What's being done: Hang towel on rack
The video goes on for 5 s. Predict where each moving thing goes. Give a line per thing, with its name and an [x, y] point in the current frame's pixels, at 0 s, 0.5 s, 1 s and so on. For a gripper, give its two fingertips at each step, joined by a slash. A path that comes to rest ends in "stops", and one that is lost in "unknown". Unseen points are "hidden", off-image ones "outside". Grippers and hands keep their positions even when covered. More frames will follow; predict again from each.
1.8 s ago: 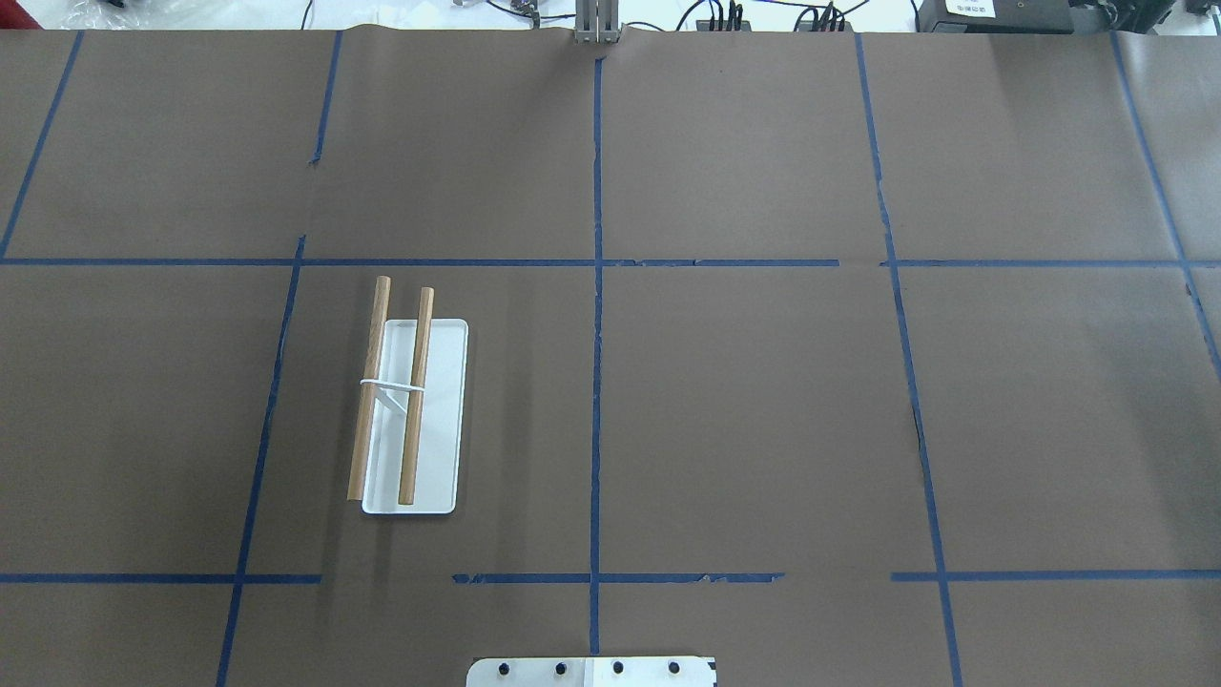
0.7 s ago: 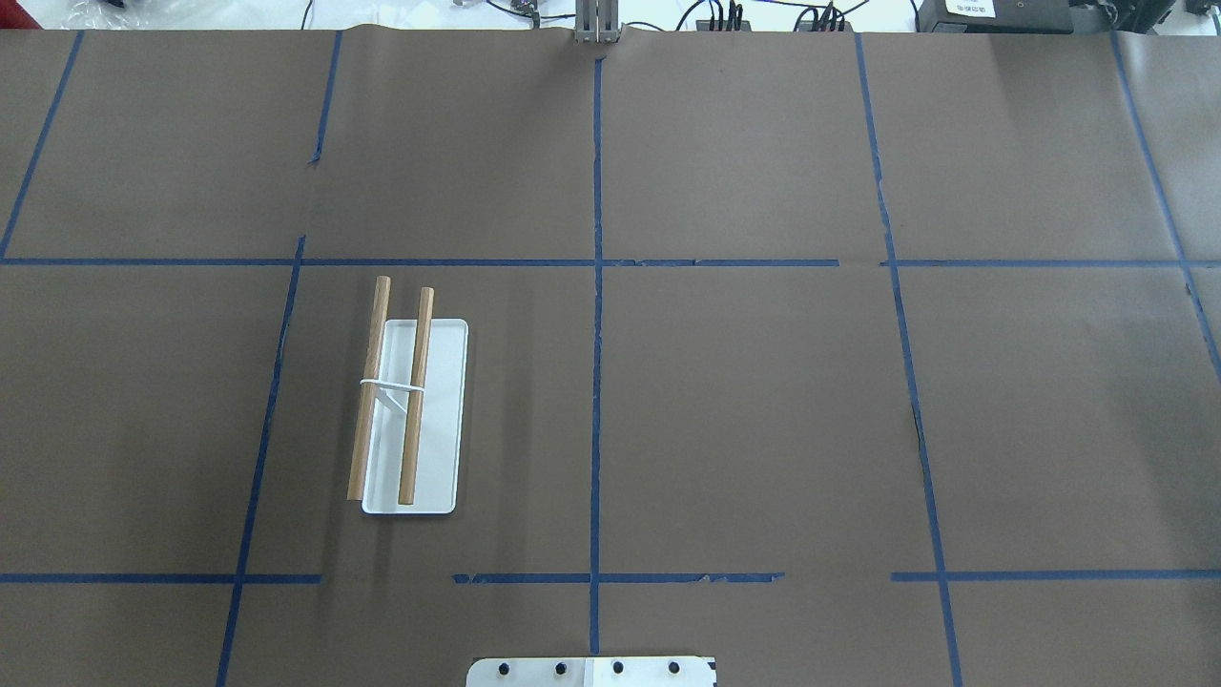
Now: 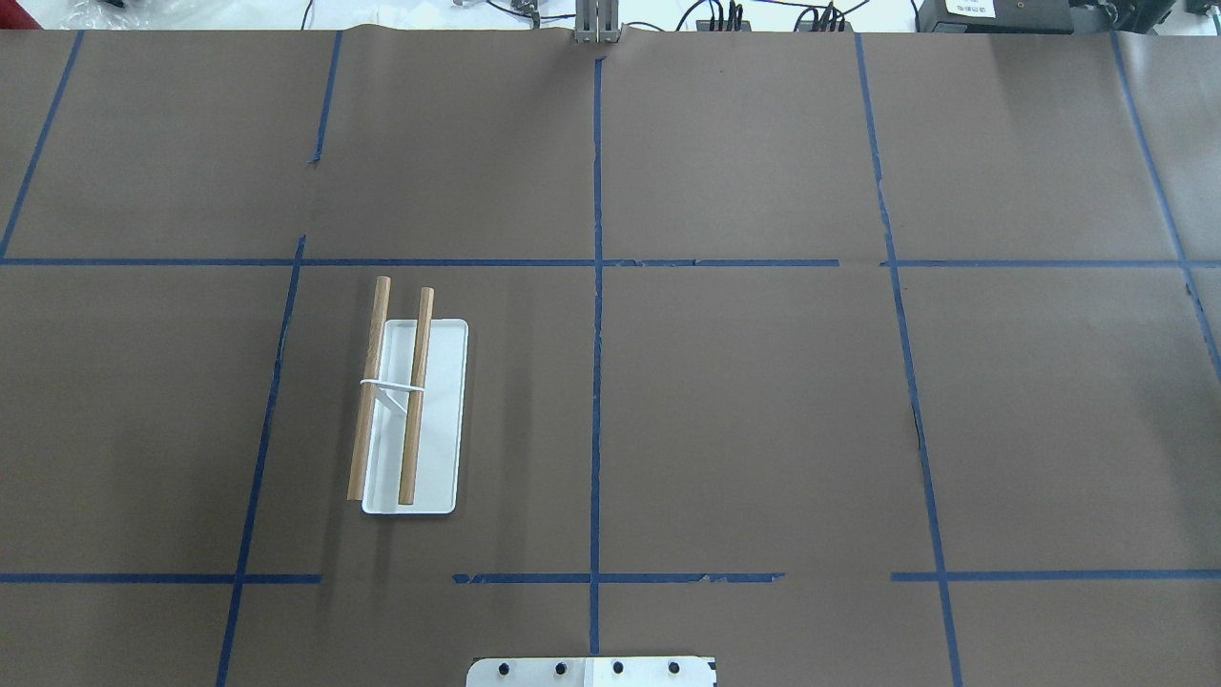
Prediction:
purple towel: hidden hidden hidden hidden hidden hidden hidden [961, 317] [679, 335] [626, 371] [595, 368]
robot's left gripper: outside outside outside outside outside outside outside/[8, 254] [139, 261]/[192, 238] [368, 288]/[426, 239] [488, 297]/[550, 239] [531, 309]/[591, 248]
robot's right gripper: outside outside outside outside outside outside outside [1024, 243]/[1024, 243] [746, 266]/[747, 267] [605, 286]/[606, 286] [574, 287]/[575, 287]

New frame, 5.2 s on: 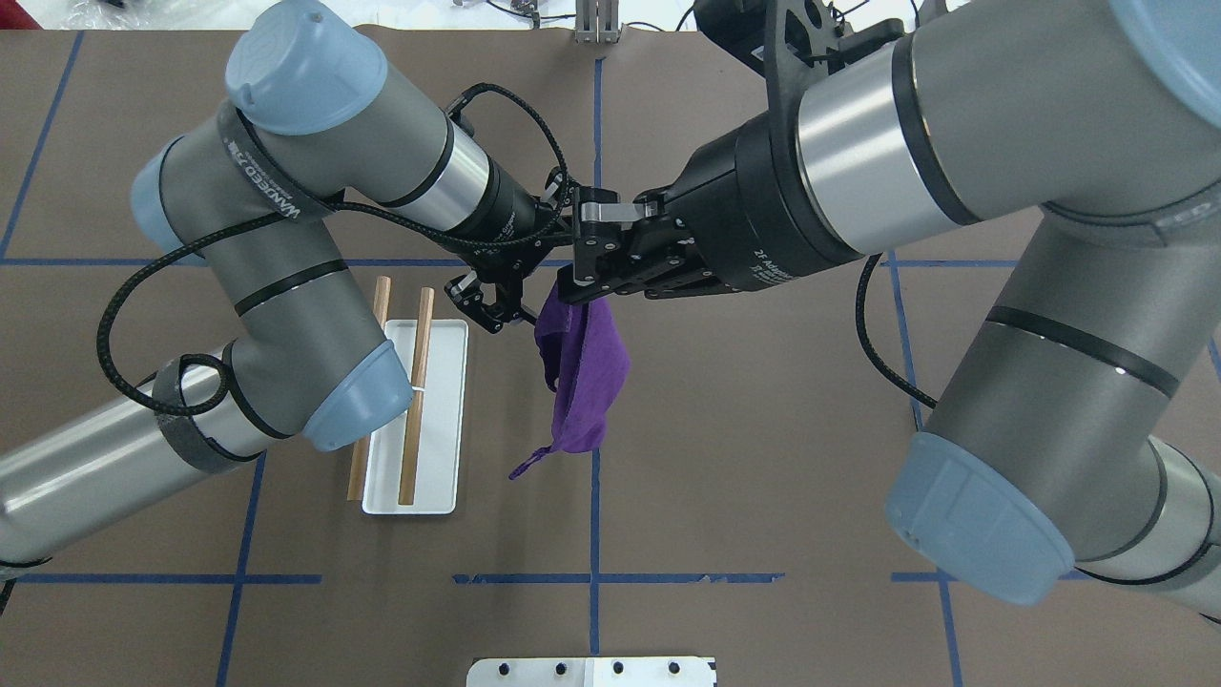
purple towel: [582, 365] [578, 360] [578, 366] [579, 357] [579, 349] [579, 344] [577, 347] [570, 336] [537, 313] [482, 302] [436, 328]
robot's left gripper: [540, 318]/[601, 257] [556, 343]/[616, 282] [571, 364]/[622, 314] [567, 378]/[616, 331] [543, 389]/[597, 337] [546, 387]/[595, 340] [572, 370]/[580, 363] [558, 352]/[561, 349] [519, 282]/[522, 280] [462, 256]/[464, 253] [418, 299]/[420, 296]
robot's right gripper: [566, 287]/[567, 287] [548, 280]/[549, 280] [544, 276]/[544, 276] [546, 265]/[547, 265] [554, 248]/[555, 249] [555, 242]/[556, 242] [554, 241]/[555, 241] [584, 249]/[588, 249] [618, 253]/[700, 270] [691, 252]/[779, 274] [735, 233]/[820, 259]

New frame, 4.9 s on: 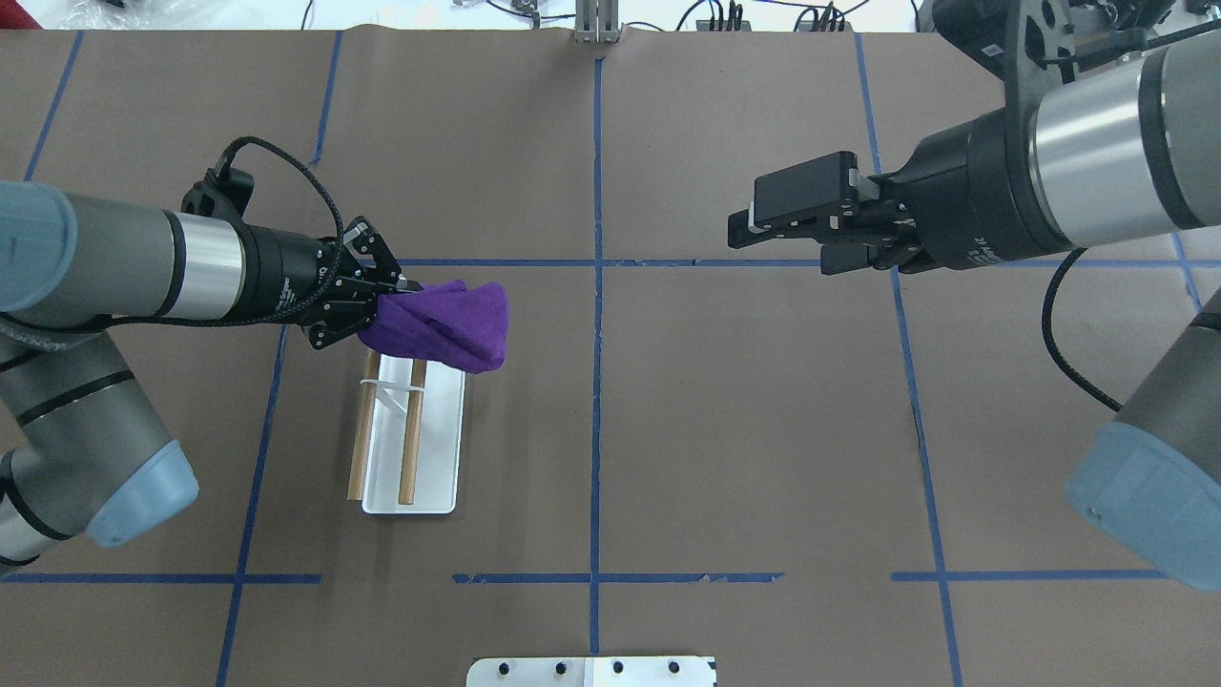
purple towel: [439, 324] [416, 354] [403, 351] [387, 344] stops
robot's left gripper: [420, 291]/[421, 289] [379, 329]/[381, 326] [357, 338]/[358, 335] [327, 328]/[329, 325] [323, 325]/[325, 320] [321, 338]/[344, 300] [273, 330]/[317, 274] [163, 304]/[222, 277] outside/[50, 269] outside outside
robot's right gripper: [733, 234]/[818, 260] [749, 232]/[833, 258] [758, 230]/[841, 257] [763, 228]/[846, 255] [763, 228]/[846, 255] [765, 227]/[848, 254] [814, 221]/[894, 251] [946, 242]/[1025, 254] [1145, 259]/outside outside outside

